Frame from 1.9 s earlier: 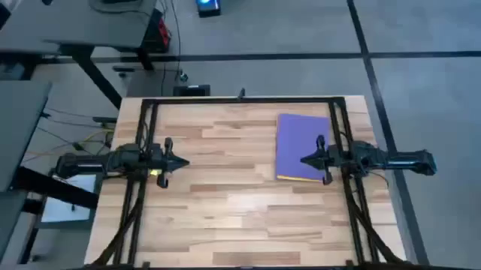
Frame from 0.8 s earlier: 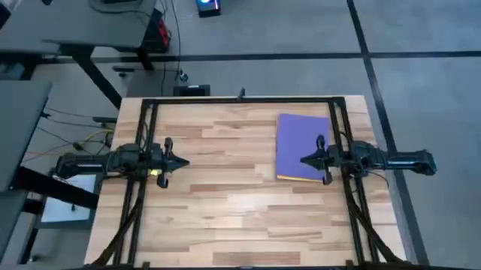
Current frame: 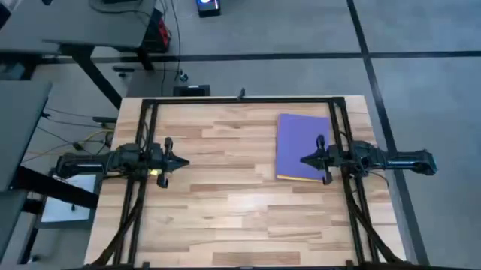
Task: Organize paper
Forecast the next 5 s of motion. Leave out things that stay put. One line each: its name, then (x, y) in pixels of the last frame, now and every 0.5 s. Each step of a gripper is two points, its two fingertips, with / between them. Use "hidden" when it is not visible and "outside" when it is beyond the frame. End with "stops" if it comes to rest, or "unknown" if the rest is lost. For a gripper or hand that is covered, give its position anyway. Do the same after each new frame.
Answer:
purple paper sheet: (302, 147) (302, 147) (302, 147) (302, 147) (302, 147) (301, 148) (294, 149) (290, 150) (287, 150) (280, 149) (274, 148)
yellow paper sheet: (304, 149) (304, 149) (304, 149) (304, 149) (304, 149) (303, 149) (296, 151) (292, 151) (288, 151) (281, 150) (278, 150)
left gripper: (189, 164)/(189, 162) (188, 140)/(188, 138) (240, 130)/(240, 128) (281, 143)/(281, 140) (285, 151)/(285, 149) (284, 158)/(284, 156) (276, 158)/(277, 156) (273, 158)/(274, 156) (271, 158)/(272, 156) (268, 157)/(269, 156) (265, 158)/(266, 156)
right gripper: (301, 159)/(301, 161) (301, 159)/(301, 161) (300, 158)/(300, 160) (301, 154)/(301, 157) (310, 150)/(311, 152) (315, 147)/(317, 150) (313, 154)/(315, 157) (311, 165)/(312, 167) (309, 168)/(309, 170) (305, 165)/(305, 167) (301, 164)/(302, 166)

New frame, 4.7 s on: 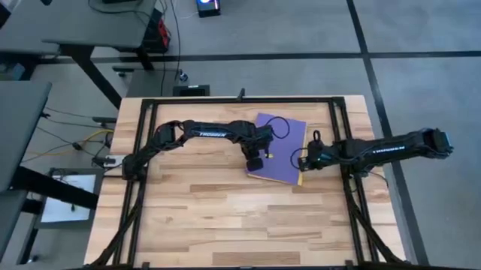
purple paper sheet: (277, 149) (272, 148) (267, 147) (264, 147) (252, 146) (235, 145) (218, 144) (203, 143) (189, 143) (179, 136) (177, 133)
left gripper: (267, 157)/(268, 155) (264, 158)/(265, 157) (263, 158)/(265, 157) (271, 155)/(272, 154) (266, 151)/(268, 150) (253, 147)/(255, 146) (240, 145)/(241, 144) (225, 146)/(227, 145) (210, 147)/(212, 146) (202, 140)/(203, 140) (208, 136)/(210, 135)

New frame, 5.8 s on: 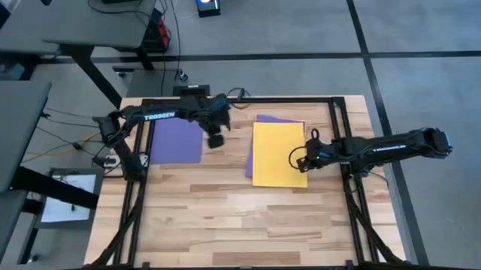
yellow paper sheet: (280, 154) (280, 154) (278, 154) (276, 156) (277, 157) (277, 157) (278, 157) (276, 153) (246, 137) (227, 136) (228, 144)
left gripper: (228, 130)/(230, 129) (250, 148)/(251, 146) (259, 159)/(260, 156) (260, 160)/(261, 158) (260, 160)/(261, 158) (260, 160)/(261, 158) (260, 159)/(261, 157) (250, 152)/(251, 147) (222, 136)/(224, 131) (205, 126)/(206, 121) (203, 126)/(204, 121)
right gripper: (301, 164)/(301, 167) (303, 160)/(304, 166) (300, 162)/(301, 168) (296, 162)/(298, 169) (297, 163)/(298, 170) (295, 166)/(296, 171) (295, 167)/(296, 170) (293, 160)/(294, 162) (264, 144)/(264, 146) (246, 137)/(246, 138) (246, 136)/(246, 138)

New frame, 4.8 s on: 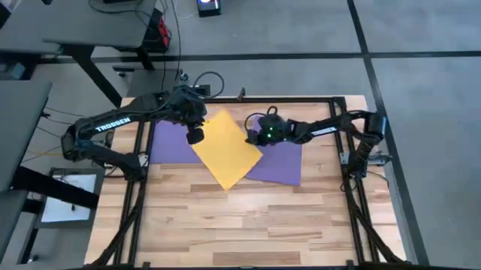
yellow paper sheet: (225, 149) (232, 137) (229, 135) (227, 134) stops
purple paper sheet: (275, 150) (275, 150) (275, 150) (275, 150) (275, 150) (275, 150) (278, 150) (295, 151) (300, 150) stops
yellow-topped paper stack: (277, 149) (277, 149) (277, 149) (277, 149) (277, 149) (277, 149) (279, 150) (295, 150) (300, 149) stops
left gripper: (203, 126)/(204, 121) (202, 126)/(204, 121) (202, 126)/(204, 121) (203, 126)/(204, 121) (203, 126)/(204, 121) (203, 126)/(204, 121) (204, 126)/(206, 122) (206, 135)/(207, 132) (239, 150)/(241, 146) (267, 167)/(268, 163) (274, 178)/(274, 174)
right gripper: (245, 140)/(245, 142) (248, 130)/(248, 132) (246, 133)/(247, 135) (245, 135)/(245, 137) (244, 136)/(245, 140) (249, 139)/(250, 145) (269, 152)/(271, 153) (286, 152)/(288, 153) (293, 162)/(295, 164) (293, 172)/(294, 174) (288, 180)/(289, 182)

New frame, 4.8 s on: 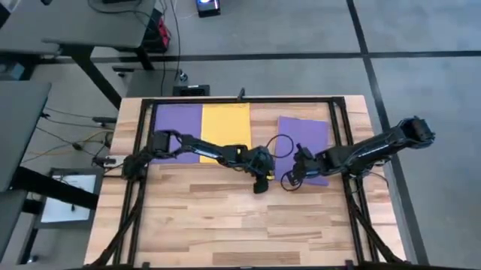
purple paper sheet: (302, 150) (300, 159) (299, 160) (298, 161) (298, 161) (297, 162) (296, 164) (291, 168) (285, 169) (281, 168) (276, 162)
left gripper: (274, 178)/(274, 174) (274, 178)/(274, 174) (272, 173)/(273, 170) (273, 172)/(274, 168) (275, 177)/(276, 174) (277, 179)/(278, 175) (283, 181)/(284, 178) (276, 191)/(277, 188) (273, 196)/(274, 192) (273, 195)/(273, 191) (261, 176)/(261, 172)
right gripper: (289, 175)/(291, 177) (285, 188)/(286, 191) (300, 186)/(302, 190) (309, 187)/(311, 193) (307, 194)/(309, 200) (304, 199)/(305, 203) (305, 197)/(306, 202) (302, 201)/(303, 204) (295, 200)/(296, 203) (291, 198)/(292, 200) (290, 187)/(291, 189)

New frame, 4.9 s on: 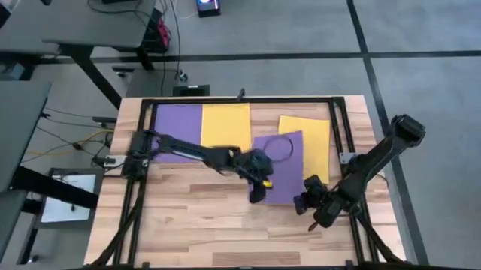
purple paper sheet: (277, 170) (271, 133) (231, 126) (192, 103) (180, 122) (176, 110) (173, 137) (177, 140) (178, 134) stops
left gripper: (271, 187)/(272, 183) (218, 132)/(218, 130) (189, 120)/(189, 118) (162, 109)/(162, 106) (157, 107)/(157, 104) (159, 107)/(159, 104) (159, 107)/(159, 104) (160, 108)/(160, 105) (161, 107)/(161, 105) (156, 102)/(156, 100) (156, 102)/(156, 100)
right gripper: (295, 199)/(295, 201) (271, 139)/(272, 141) (218, 111)/(218, 113) (177, 107)/(177, 109) (170, 125)/(170, 127) (171, 106)/(171, 107) (170, 134)/(170, 137) (180, 141)/(181, 144) (183, 147)/(184, 149) (181, 152)/(182, 155) (181, 151)/(183, 155)

